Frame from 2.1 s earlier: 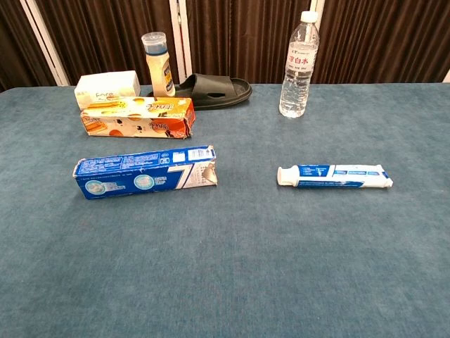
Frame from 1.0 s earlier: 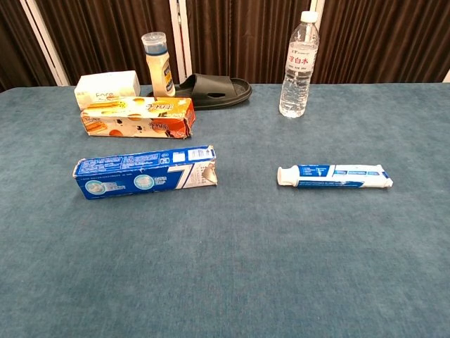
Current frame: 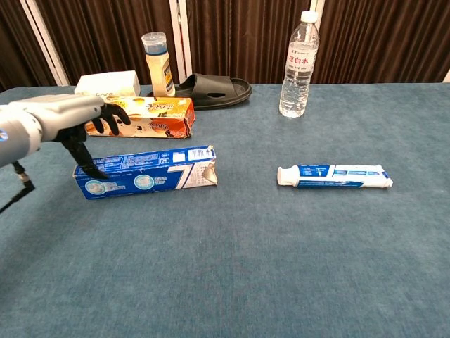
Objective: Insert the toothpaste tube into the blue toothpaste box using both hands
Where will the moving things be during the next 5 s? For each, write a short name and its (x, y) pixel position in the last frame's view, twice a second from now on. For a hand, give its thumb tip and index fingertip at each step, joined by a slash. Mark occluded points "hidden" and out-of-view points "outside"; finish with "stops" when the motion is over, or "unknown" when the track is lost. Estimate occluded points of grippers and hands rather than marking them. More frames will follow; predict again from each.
blue toothpaste box: (146, 173) (146, 173) (139, 171) (104, 129) (51, 61) (19, 26) (13, 23) (12, 24) (13, 27) (43, 44) (90, 59)
white and blue toothpaste tube: (335, 176) (335, 176) (335, 176) (335, 176) (335, 176) (335, 176) (335, 176) (336, 177) (337, 176) (364, 126) hidden
left robot hand: (108, 177)/(129, 123) (126, 187)/(143, 144) (130, 184)/(139, 149) (93, 145)/(95, 106) (34, 85)/(27, 34) (4, 48)/(3, 4) (0, 45)/(0, 0) (0, 46)/(0, 0) (0, 49)/(0, 0) (27, 69)/(29, 18) (72, 84)/(78, 35)
right robot hand: outside outside outside outside outside (401, 170)/(373, 118) (362, 185)/(336, 135) (354, 190)/(335, 152) (349, 190)/(345, 167) (380, 141)/(373, 115) outside

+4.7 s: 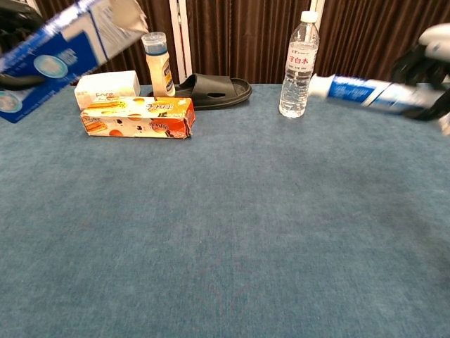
blue toothpaste box: (62, 54) (109, 62) (146, 56) (170, 40) (204, 40) (240, 37) (259, 33) (272, 33) (287, 36) (298, 31) (315, 32)
white and blue toothpaste tube: (383, 96) hidden hidden hidden hidden hidden hidden hidden hidden (417, 0) (419, 0)
left robot hand: (44, 80)/(48, 30) (91, 87)/(99, 38) (128, 81)/(137, 32) (152, 68)/(159, 16) (185, 68)/(191, 16) (218, 65)/(224, 11) (235, 61)/(241, 6) (246, 59)/(253, 5) (261, 61)/(268, 7) (271, 56)/(277, 3) (287, 57)/(292, 6)

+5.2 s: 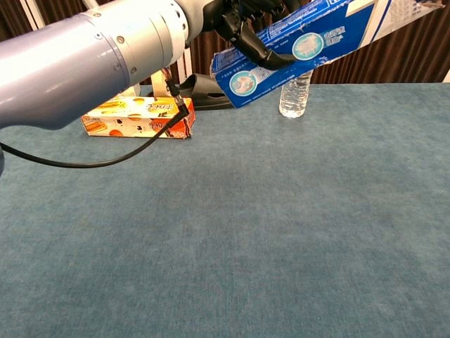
blue toothpaste box: (323, 34) (321, 22) (330, 5) (346, 0) (346, 0) (352, 0) (367, 0) (374, 0) (368, 0) (334, 0) (275, 0)
left robot hand: (295, 58)/(300, 8) (295, 48)/(297, 0) (304, 32)/(305, 0) (320, 29)/(320, 0) (326, 9)/(319, 0) (334, 4)/(324, 0) (349, 0)/(338, 0) (356, 0)/(344, 0) (350, 0)/(338, 0) (316, 0)/(304, 0) (281, 0)/(271, 0)

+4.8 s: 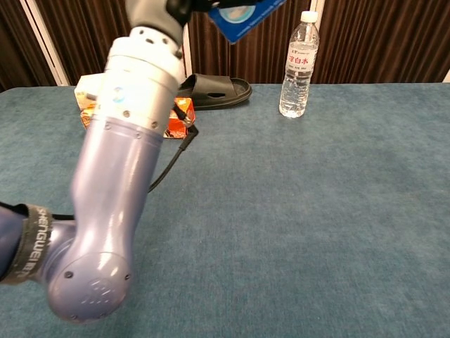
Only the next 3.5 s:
blue toothpaste box: (299, 0) (239, 0) hidden hidden (137, 24) (121, 128) (132, 178) (135, 184)
left robot hand: (281, 0)/(271, 0) outside outside outside (118, 29)/(114, 19) (103, 135)/(113, 95) (91, 173)/(108, 113) (65, 173)/(83, 93)

